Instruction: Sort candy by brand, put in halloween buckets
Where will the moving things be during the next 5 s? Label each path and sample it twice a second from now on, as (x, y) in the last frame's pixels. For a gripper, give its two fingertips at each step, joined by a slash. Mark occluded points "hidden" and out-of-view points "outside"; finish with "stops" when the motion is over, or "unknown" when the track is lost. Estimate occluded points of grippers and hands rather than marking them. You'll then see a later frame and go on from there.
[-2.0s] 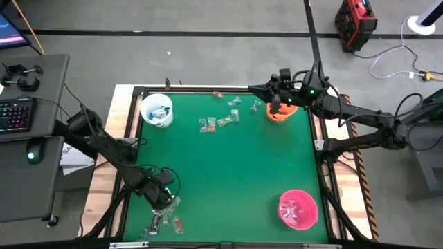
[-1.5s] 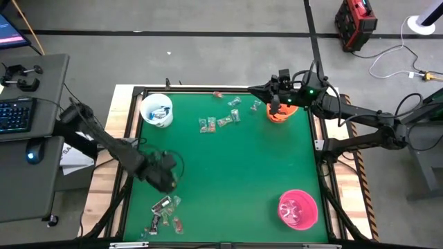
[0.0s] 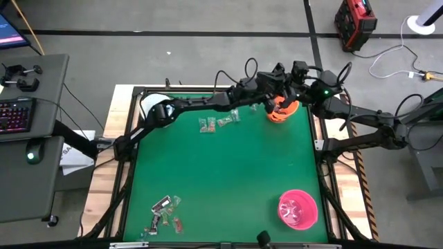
brown and silver chocolate bar: (161, 205) (161, 205) (161, 205) (161, 205) (162, 205) (163, 206) (163, 206) (163, 207) (164, 208) (181, 172) (227, 122)
robot's left gripper: (277, 91)/(279, 94) (245, 109)/(248, 115) (204, 150)/(206, 157) (161, 192)/(162, 200) (163, 194)/(164, 202) (172, 195)/(172, 195) (168, 192)/(169, 195) (168, 197)/(169, 207) (167, 201)/(168, 205) (179, 171)/(179, 171) (226, 112)/(226, 112)
robot's right gripper: (258, 75)/(258, 75) (258, 75)/(258, 74) (252, 82)/(252, 82) (248, 90)/(248, 90) (248, 90)/(248, 90) (248, 91)/(248, 90) (248, 92)/(248, 91) (247, 93)/(247, 92) (247, 93)/(247, 93) (249, 88)/(249, 88) (256, 78)/(256, 78)

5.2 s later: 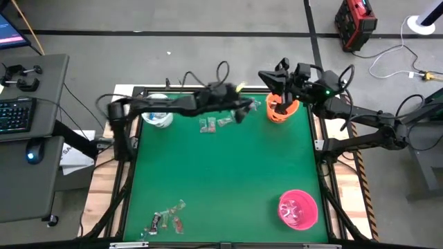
brown and silver chocolate bar: (251, 104) (268, 100) (277, 104) (279, 108) stops
brown chocolate bar: (155, 223) (155, 223) (155, 223) (155, 223) (155, 223) (155, 223) hidden hidden (186, 127) (227, 117) (268, 106)
robot's left gripper: (250, 102)/(250, 102) (274, 91)/(274, 91) (273, 87)/(277, 93) (231, 126)/(232, 132) (169, 183)/(173, 188) (148, 215)/(155, 219) (153, 218)/(159, 222) (152, 195)/(152, 195) (186, 127)/(186, 127) (244, 106)/(244, 106) (275, 95)/(275, 96)
robot's right gripper: (259, 74)/(259, 74) (258, 71)/(258, 70) (257, 71)/(257, 71) (251, 82)/(251, 81) (249, 86)/(249, 86) (249, 89)/(249, 88) (249, 88)/(249, 88) (249, 89)/(249, 88) (254, 75)/(254, 75) (258, 66)/(258, 66) (258, 66)/(258, 66)

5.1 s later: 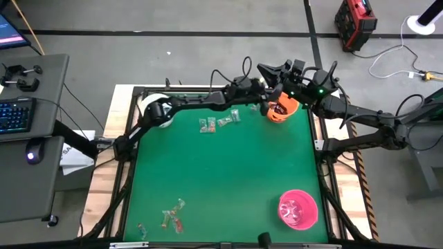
dark candy in clear wrapper: (235, 116) (235, 116) (235, 116) (235, 116) (235, 116) (235, 116) (237, 119) (255, 142) (283, 205) (290, 218) (292, 217)
robot's left gripper: (277, 95)/(277, 96) (269, 87)/(272, 93) (223, 78)/(227, 82) (192, 74)/(196, 78) (189, 73)/(193, 78) (179, 70)/(182, 75) (173, 66)/(176, 72) (187, 67)/(190, 73) (204, 69)/(205, 75) (200, 62)/(201, 67) (194, 67)/(193, 73)
robot's right gripper: (258, 66)/(258, 66) (260, 62)/(261, 61) (255, 76)/(261, 72) (236, 113)/(244, 110) (231, 115)/(240, 112) (233, 119)/(242, 115) (238, 121)/(238, 120) (263, 151)/(263, 151) (300, 220)/(300, 220) (303, 219)/(306, 213) (279, 178)/(282, 167)

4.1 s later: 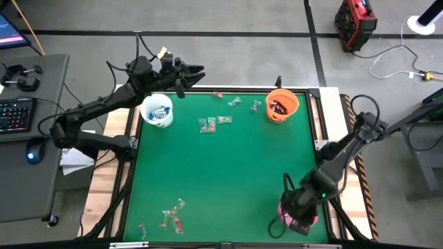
brownish candy in clear wrapper: (177, 207) (177, 207) (177, 207) (177, 207) (177, 207) (177, 207) (177, 207) (177, 206) (207, 187) (253, 188) (276, 196)
robot's left gripper: (203, 68)/(205, 73) (200, 61)/(200, 66) (194, 83)/(192, 88) (166, 159)/(169, 165) (166, 183)/(168, 190) (173, 198)/(171, 207) (178, 205)/(177, 213) (178, 199)/(180, 204) (207, 186)/(207, 186) (255, 184)/(255, 184) (286, 199)/(286, 199)
robot's right gripper: (306, 226)/(306, 225) (302, 218)/(305, 209) (269, 169)/(272, 158) (249, 156)/(249, 145) (242, 158)/(240, 147) (233, 168)/(237, 159) (238, 173)/(244, 163) (241, 174)/(245, 162) (239, 168)/(242, 158) (247, 123)/(248, 112) (251, 108)/(255, 98)

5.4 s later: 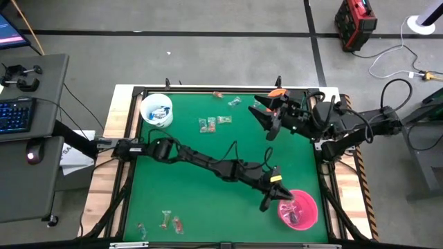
pinkish candy in clear wrapper: (224, 120) (224, 120) (224, 120) (224, 120) (225, 119) (226, 118) (233, 125) (265, 168) (292, 217) (289, 215) (288, 213)
robot's left gripper: (292, 198)/(292, 200) (282, 195)/(279, 203) (234, 157)/(235, 164) (197, 142)/(200, 145) (190, 126)/(192, 131) (190, 128)/(192, 133) (190, 125)/(192, 130) (188, 117)/(191, 122) (189, 112)/(192, 116) (190, 112)/(192, 116) (176, 189)/(176, 194)
robot's right gripper: (250, 107)/(255, 97) (250, 107)/(255, 97) (252, 99)/(258, 91) (226, 111)/(235, 108) (224, 119)/(233, 121) (227, 118)/(234, 121) (233, 117)/(233, 117) (273, 165)/(273, 165) (304, 207)/(304, 207) (299, 220)/(306, 211) (282, 193)/(289, 182)

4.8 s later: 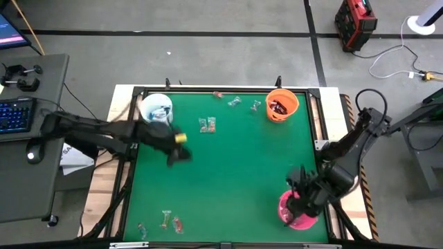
olive candy in clear wrapper: (165, 219) (165, 219) (167, 219) (171, 217) (173, 214) (177, 201) (218, 204) (260, 206) (285, 208) stops
robot's left gripper: (192, 153)/(193, 157) (160, 214)/(164, 218) (160, 215)/(166, 218) (165, 212)/(170, 215) (171, 209)/(176, 212) (180, 198)/(180, 198) (212, 149)/(212, 149) (265, 182)/(265, 182) (288, 199)/(288, 199) (291, 194)/(288, 200) (260, 162)/(259, 167)
robot's right gripper: (288, 202)/(295, 192) (278, 186)/(284, 174) (277, 184)/(283, 172) (278, 183)/(283, 171) (278, 181)/(283, 169) (278, 179)/(283, 167) (270, 122)/(280, 112) (266, 114)/(276, 106) (267, 110)/(277, 103) (268, 108)/(278, 101) (271, 95)/(283, 91)

